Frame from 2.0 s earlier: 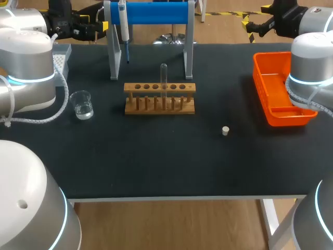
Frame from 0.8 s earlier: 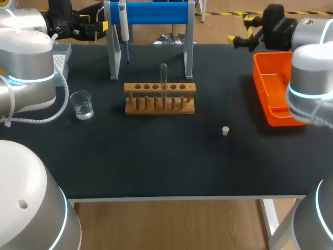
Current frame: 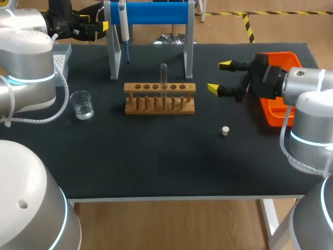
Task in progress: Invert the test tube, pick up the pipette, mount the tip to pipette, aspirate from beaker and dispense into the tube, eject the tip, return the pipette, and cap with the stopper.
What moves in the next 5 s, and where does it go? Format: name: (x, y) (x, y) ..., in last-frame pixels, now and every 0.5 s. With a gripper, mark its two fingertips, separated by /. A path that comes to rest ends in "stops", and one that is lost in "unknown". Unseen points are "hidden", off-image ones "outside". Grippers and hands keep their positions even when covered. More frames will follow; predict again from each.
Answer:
robot's left gripper: (90, 18)/(107, 23) (90, 18)/(107, 24) (97, 45)/(114, 57) (107, 73)/(122, 88) (123, 81)/(137, 97) (136, 81)/(148, 96) stops
robot's right gripper: (207, 85)/(217, 67) (208, 85)/(218, 67) (209, 85)/(218, 67) (209, 85)/(218, 67) (209, 85)/(218, 67) (209, 85)/(218, 67) (206, 84)/(215, 66) (194, 77)/(196, 58) (177, 77)/(175, 59) (171, 82)/(167, 64) (165, 84)/(163, 67)

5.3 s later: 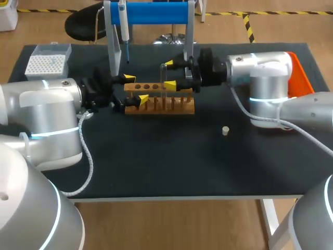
clear glass test tube: (164, 86) (164, 86) (164, 86) (164, 86) (164, 86) (164, 85) (164, 82) (163, 79) (165, 76) (168, 73) (174, 73)
robot's right gripper: (162, 84)/(160, 68) (158, 83)/(157, 70) (157, 82)/(156, 72) (157, 82)/(156, 73) (156, 80)/(156, 75) (156, 79)/(156, 75) (156, 75)/(156, 71) (156, 72)/(156, 68) (157, 67)/(156, 63) (158, 63)/(158, 59) (167, 65)/(167, 61)

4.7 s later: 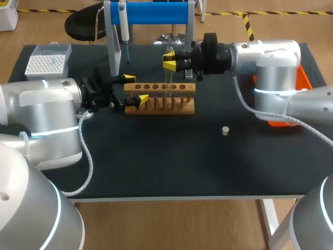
clear glass test tube: (169, 71) (177, 74) (178, 76) (181, 79) (186, 86) (191, 91) stops
robot's left gripper: (136, 80)/(147, 96) (136, 80)/(147, 96) (136, 80)/(147, 96) (136, 80)/(147, 96) (136, 80)/(147, 96) (136, 80)/(147, 96) (136, 80)/(147, 96) (136, 80)/(147, 96) (136, 80)/(147, 96) (136, 79)/(148, 95) (142, 77)/(151, 101)
robot's right gripper: (161, 63)/(161, 59) (171, 66)/(170, 61) (171, 65)/(171, 61) (173, 63)/(173, 61) (177, 67)/(177, 69) (180, 72)/(180, 76) (180, 75)/(180, 80) stops

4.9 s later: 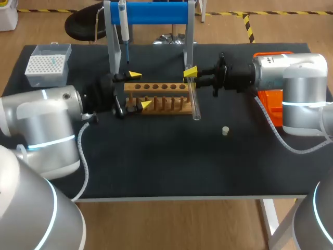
robot's left gripper: (142, 77)/(151, 100) (143, 73)/(150, 100) (155, 76)/(157, 102) (163, 90)/(163, 106) (172, 90)/(171, 106) (187, 98)/(185, 116) (202, 97)/(198, 115) (204, 102)/(201, 112) (203, 99)/(201, 109) stops

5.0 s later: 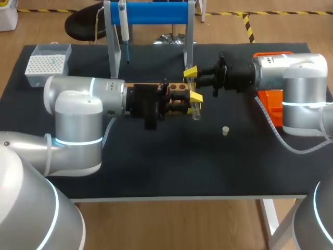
clear glass test tube: (193, 92) (192, 92) (192, 92) (192, 92) (192, 92) (191, 90) (187, 81) (183, 71) (172, 60) (163, 53) (167, 53)
robot's left gripper: (203, 102)/(202, 107) (202, 103)/(201, 107) (202, 103)/(201, 107) (202, 103)/(201, 107) (202, 103)/(201, 107) (202, 103)/(201, 107) (201, 91)/(200, 96) (192, 69)/(191, 77) (176, 49)/(176, 56) (169, 39)/(170, 43) (174, 38)/(175, 42)
robot's right gripper: (182, 75)/(182, 80) (182, 74)/(182, 80) (183, 66)/(181, 87) (215, 76)/(215, 86) (225, 94)/(230, 90) (223, 100)/(232, 86) stops

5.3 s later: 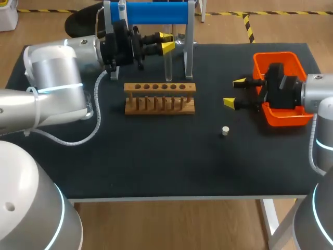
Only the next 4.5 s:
robot's right gripper: (222, 100)/(231, 85) (204, 103)/(213, 84) (184, 98)/(196, 82) (174, 100)/(186, 85) stops

